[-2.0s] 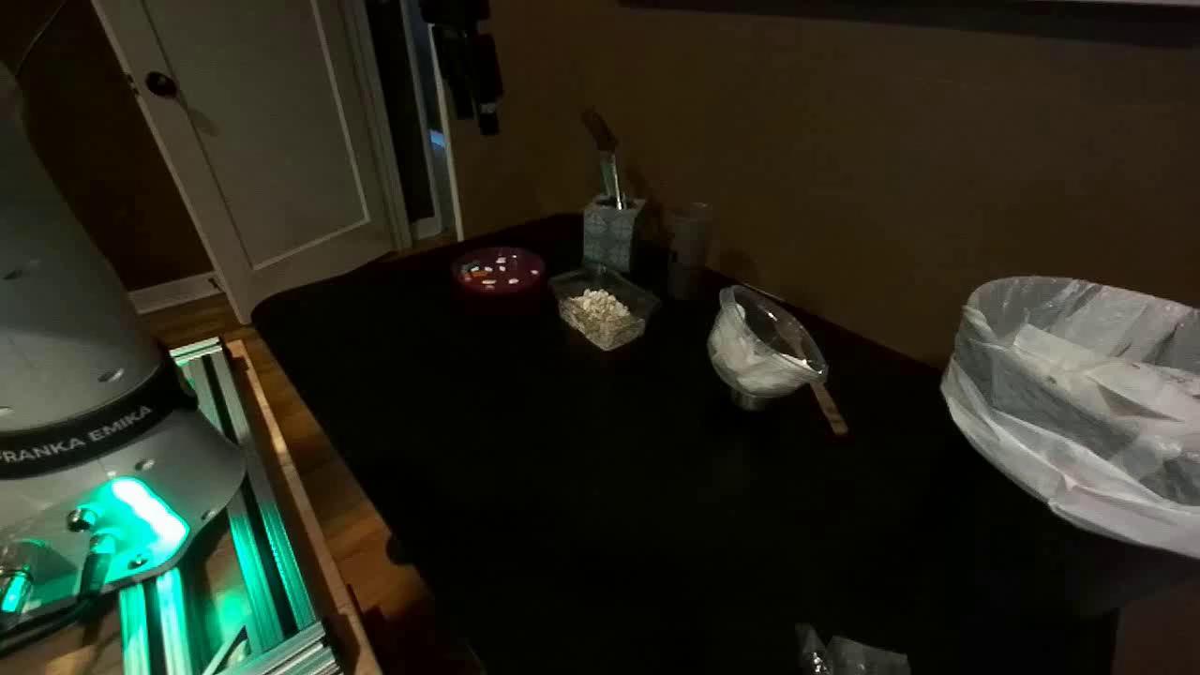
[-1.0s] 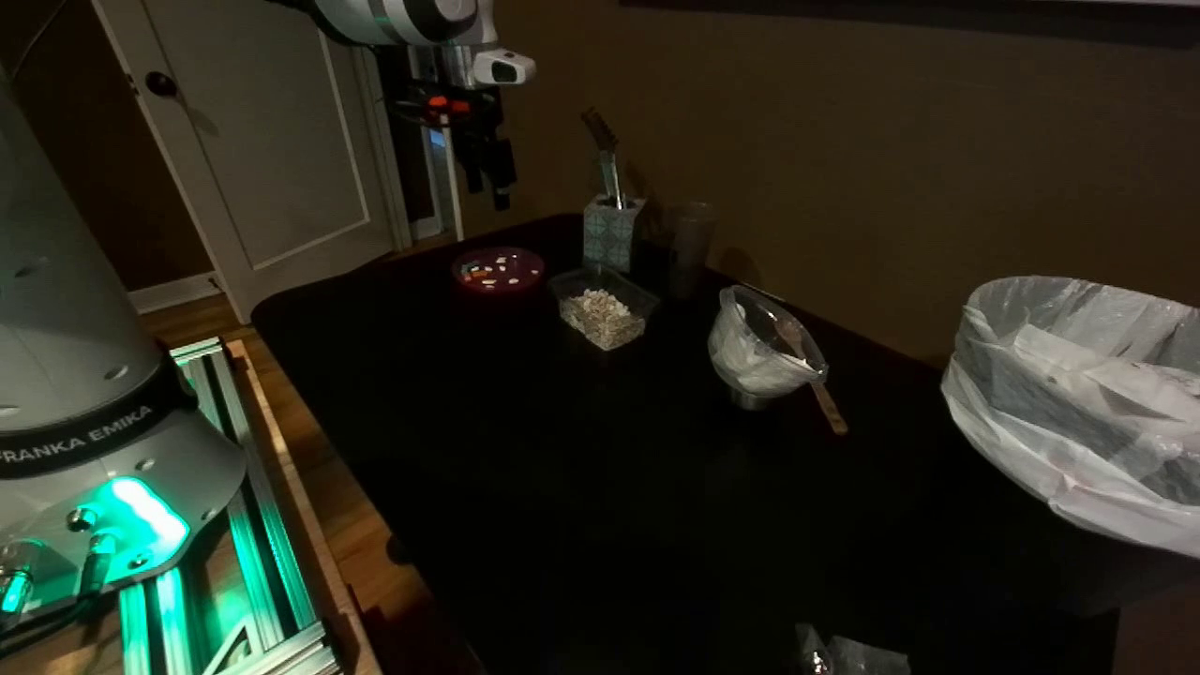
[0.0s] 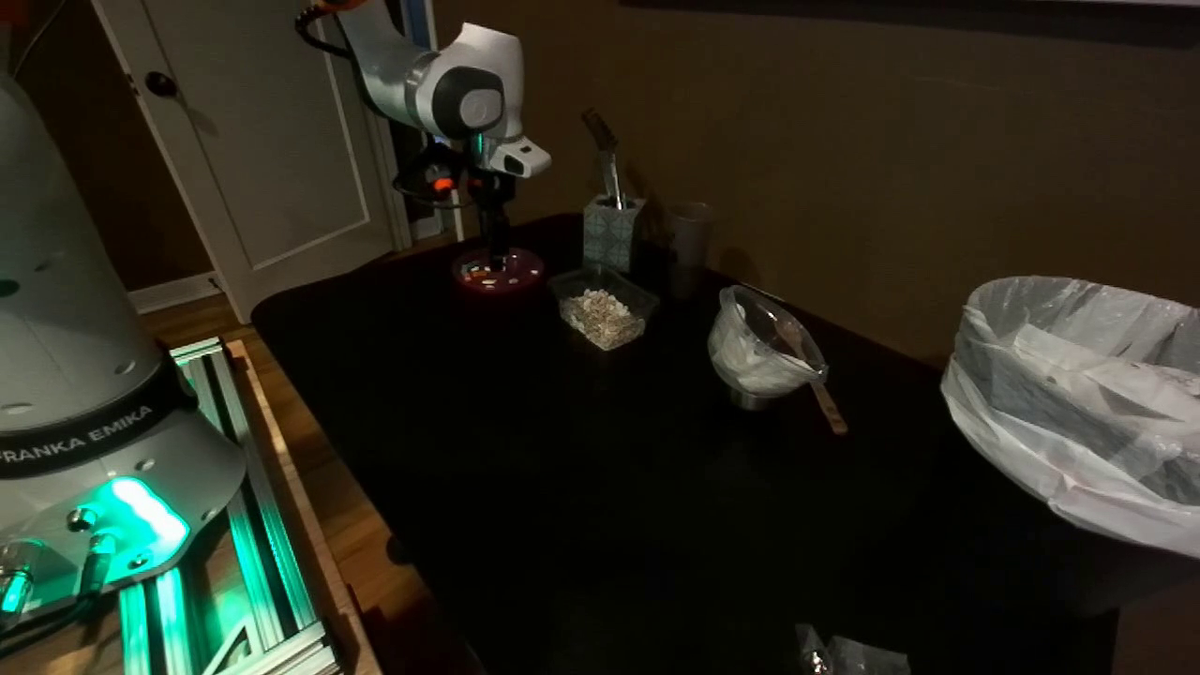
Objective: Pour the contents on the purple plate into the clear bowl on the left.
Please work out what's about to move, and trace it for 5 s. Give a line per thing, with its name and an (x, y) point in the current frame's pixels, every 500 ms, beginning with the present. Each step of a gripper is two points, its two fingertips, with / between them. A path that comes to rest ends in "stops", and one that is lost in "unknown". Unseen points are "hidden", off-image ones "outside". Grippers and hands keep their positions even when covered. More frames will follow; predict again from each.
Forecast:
purple plate: (499, 270) (499, 270) (499, 270) (501, 271) (503, 261) (503, 240) (515, 231) (517, 227) (559, 204) (592, 215) (621, 214)
gripper: (499, 267)/(489, 243) (488, 288)/(478, 265) (499, 304)/(494, 282) (504, 301)/(503, 294) (501, 284)/(501, 282) (493, 254)/(493, 253) (519, 253)/(519, 251) (510, 254)/(510, 253) (553, 228)/(553, 226) (584, 243)/(584, 241) (596, 244)/(596, 242)

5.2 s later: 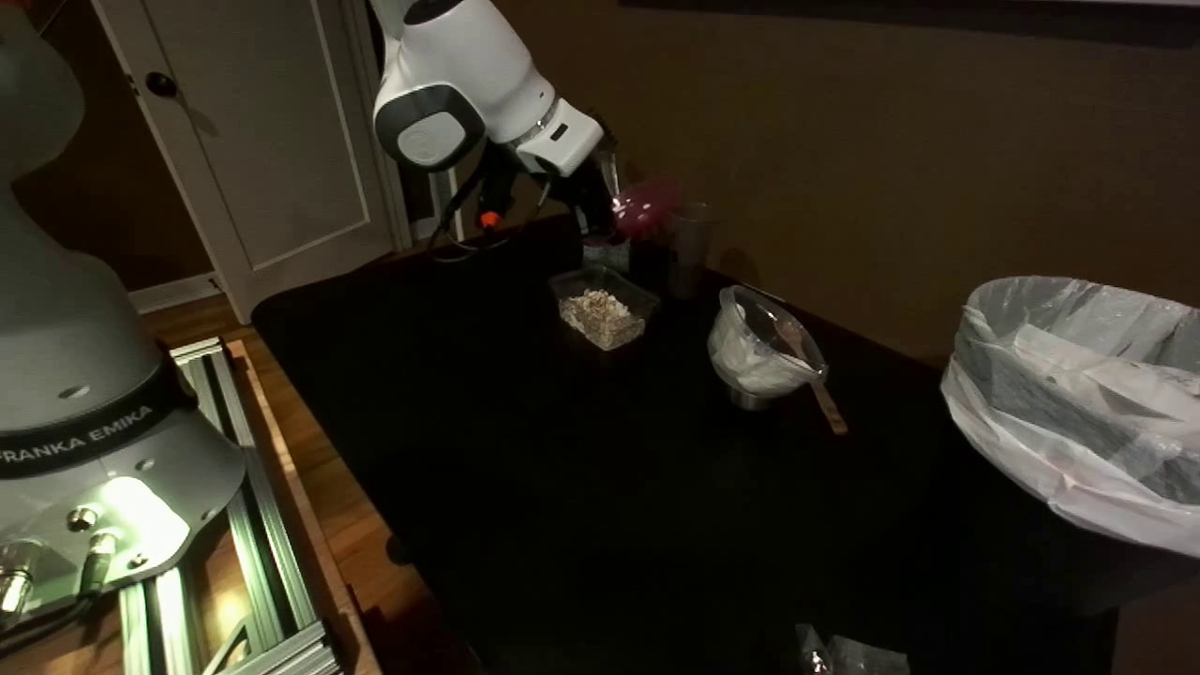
purple plate: (632, 212) (638, 210) (644, 208) (656, 216) (644, 218) (629, 218) (632, 191) (642, 165) (646, 186) (640, 191) (630, 221)
gripper: (618, 239)/(618, 238) (635, 240)/(635, 239) (639, 224)/(639, 222) (662, 227)/(662, 226) (637, 232)/(637, 231) (629, 231)/(628, 230) (636, 191)/(635, 191) (647, 163)/(646, 163) (648, 194)/(648, 194) (640, 191)/(639, 191) (635, 227)/(634, 227)

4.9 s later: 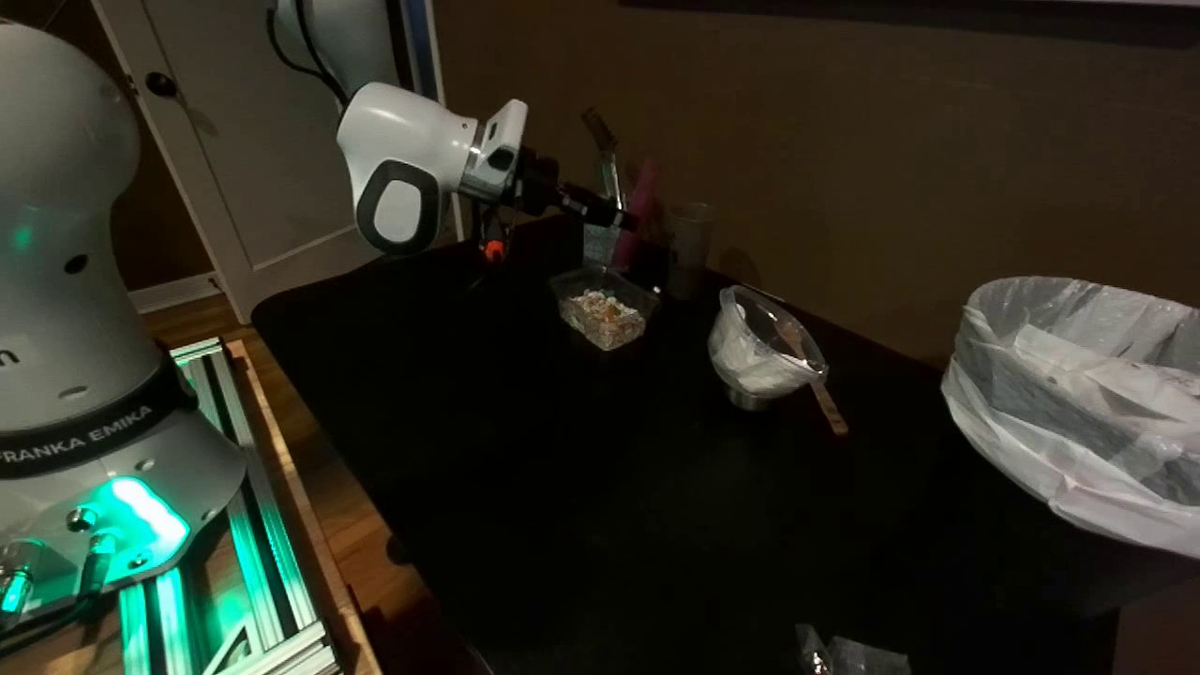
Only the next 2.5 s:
purple plate: (634, 216) (606, 253) (543, 299) (515, 323) (492, 344) (480, 354)
gripper: (634, 223)/(633, 222) (609, 261)/(609, 260) (554, 311)/(553, 310) (498, 365)/(497, 363) (515, 363)/(508, 343) unknown

